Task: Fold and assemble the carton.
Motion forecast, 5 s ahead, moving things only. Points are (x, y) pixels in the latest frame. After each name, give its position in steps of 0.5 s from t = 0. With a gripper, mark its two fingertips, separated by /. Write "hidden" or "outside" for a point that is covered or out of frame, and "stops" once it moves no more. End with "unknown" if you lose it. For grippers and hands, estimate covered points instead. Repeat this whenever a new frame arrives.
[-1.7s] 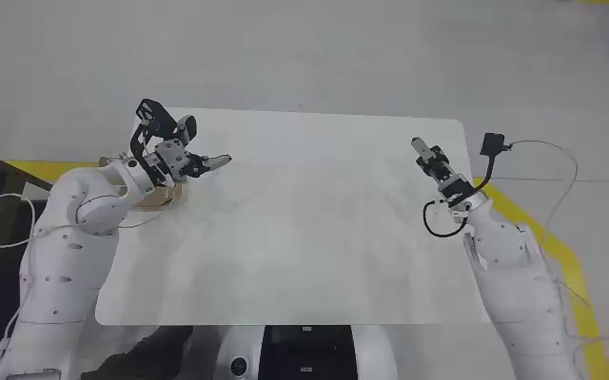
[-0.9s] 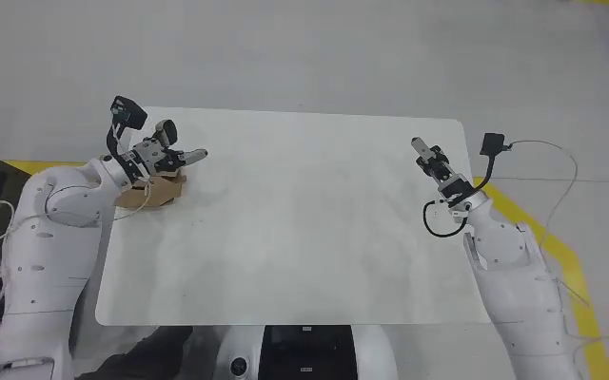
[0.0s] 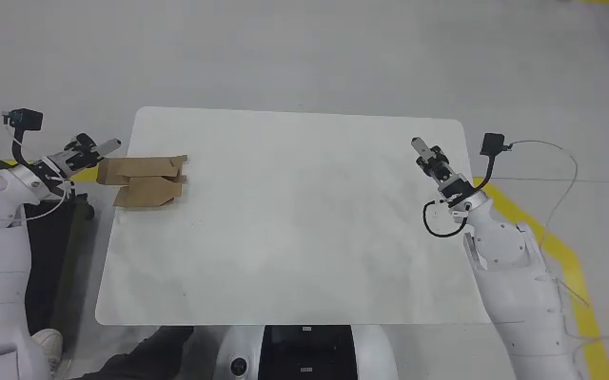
brown cardboard carton: (146, 180) (146, 180) (146, 180) (146, 180) (146, 180) (146, 180) (148, 179) (151, 174) (158, 170) (168, 169) (184, 171)
robot's left gripper: (91, 141)/(119, 143) (91, 141)/(119, 143) (78, 145)/(105, 141) (55, 169)/(81, 149) (78, 185)/(104, 162) (92, 174)/(104, 162) (100, 173)/(105, 168) (106, 175)/(112, 170) (108, 169)/(109, 169) (105, 144)/(105, 144) (134, 149)/(134, 149)

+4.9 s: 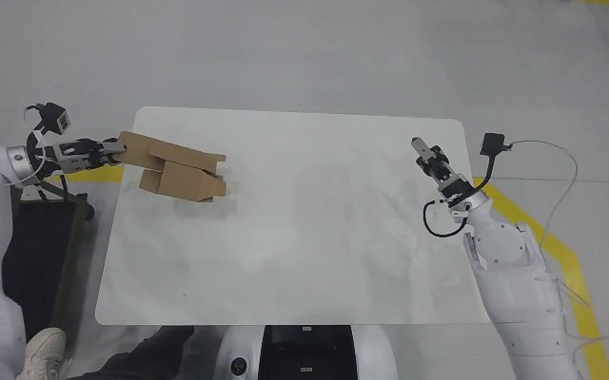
brown cardboard carton: (176, 168) (214, 182) (245, 193) (250, 188) (254, 182) stops
robot's left gripper: (126, 147)/(126, 147) (168, 154)/(168, 154) (212, 160)/(212, 160) (215, 147)/(215, 146) stops
robot's right gripper: (414, 141)/(422, 149) (414, 141)/(422, 149) (414, 141)/(422, 149) (414, 141)/(422, 149) (400, 153)/(401, 162) (342, 197)/(334, 208) (323, 209)/(307, 221) (314, 207)/(296, 217) (309, 203)/(293, 216) (300, 208)/(285, 220) (287, 205)/(279, 214)

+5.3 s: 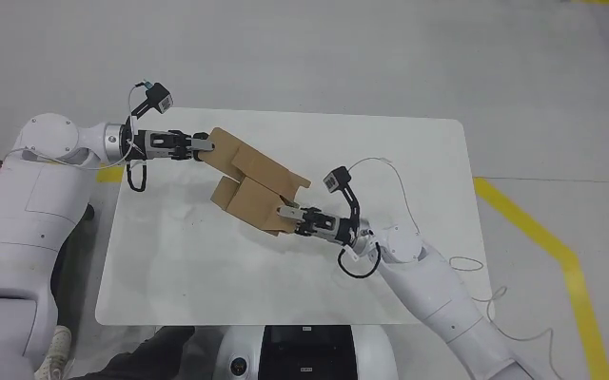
brown cardboard carton: (254, 182) (255, 181) (259, 179) (271, 187) (277, 198) (280, 196) (281, 192) (279, 192) (277, 192) (274, 189) (270, 186)
robot's left gripper: (215, 147)/(215, 146) (215, 147)/(215, 146) (215, 147)/(215, 146) (209, 155)/(212, 143) (217, 159)/(214, 156) (236, 179)/(235, 175) (244, 184)/(243, 171) (251, 189)/(249, 174) (258, 191)/(253, 175) (265, 190)/(262, 178) (267, 190)/(267, 185)
robot's right gripper: (280, 210)/(275, 216) (276, 212)/(275, 213) (281, 207)/(281, 207) (289, 202)/(289, 202) (292, 215)/(292, 215) (297, 208)/(296, 208) (294, 212)/(294, 212) (292, 210)/(292, 210) (291, 207)/(290, 207) (292, 202)/(292, 202) (292, 201)/(292, 202)

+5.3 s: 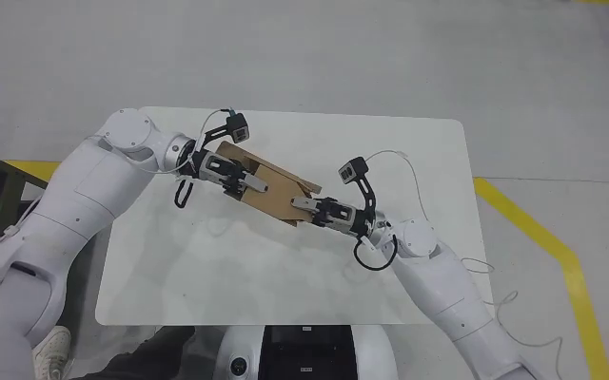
brown cardboard carton: (268, 184) (262, 181) (260, 179) (261, 179) (262, 176) (265, 182) (268, 194) (266, 191) (262, 174) (265, 168) (267, 166)
robot's left gripper: (268, 190)/(268, 189) (262, 183)/(262, 182) (263, 184)/(263, 184) (266, 185)/(266, 185) (263, 181)/(263, 180) (265, 184)/(265, 184) (269, 200)/(269, 199) (265, 193)/(265, 193) (261, 179)/(261, 179) (264, 167)/(264, 167) (266, 162)/(266, 161)
robot's right gripper: (292, 201)/(291, 202) (329, 181)/(303, 199) (328, 179)/(295, 197) (309, 178)/(279, 195) (319, 177)/(287, 193) (328, 166)/(295, 189) (331, 157)/(299, 179) (337, 150)/(304, 173) (335, 162)/(299, 187) (323, 177)/(285, 203) (301, 188)/(270, 208)

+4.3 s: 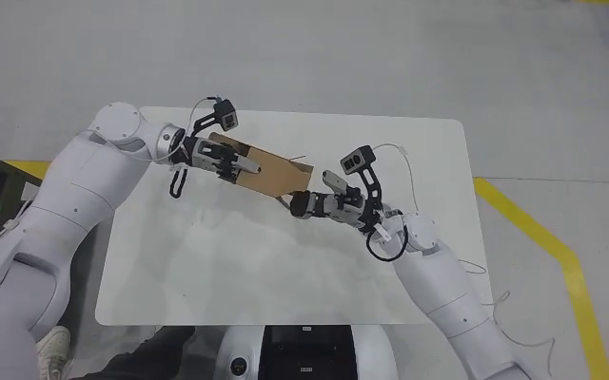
brown cardboard carton: (264, 168) (266, 167) (268, 165) (273, 167) (280, 173) (285, 177) (286, 176) (295, 179) stops
robot's left gripper: (262, 171)/(262, 171) (265, 162)/(265, 162) (268, 167)/(268, 167) (260, 159)/(260, 159) (268, 167)/(267, 167) (279, 176)/(279, 176) (277, 171)/(277, 170) (289, 176)/(289, 175) (293, 180)/(293, 179) (295, 177)/(295, 176) (298, 176)/(298, 176)
robot's right gripper: (327, 174)/(290, 200) (306, 185)/(274, 208) (303, 182)/(272, 201) (322, 180)/(305, 191) (328, 188)/(331, 196) (328, 191)/(332, 197) (336, 196)/(336, 202) (328, 198)/(327, 205) (332, 195)/(326, 200) (322, 198)/(318, 203) (315, 197)/(315, 201)

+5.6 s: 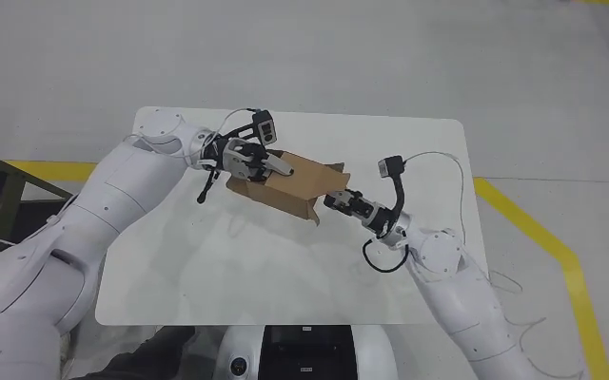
brown cardboard carton: (290, 184) (277, 162) (276, 169) (275, 183) (276, 188) (276, 190) (274, 195) (273, 195) (272, 190) stops
robot's left gripper: (294, 174)/(294, 173) (283, 152)/(283, 151) (283, 160)/(283, 159) (280, 172)/(280, 172) (283, 179)/(283, 179) stops
robot's right gripper: (328, 188)/(325, 191) (340, 207)/(316, 206) (330, 217)/(302, 205) (326, 211)/(302, 200) (320, 209)/(295, 201) (351, 189)/(321, 183) (374, 164)/(342, 165) (360, 174)/(319, 179) (359, 173)/(312, 188) (351, 173)/(307, 186) (354, 169)/(310, 187)

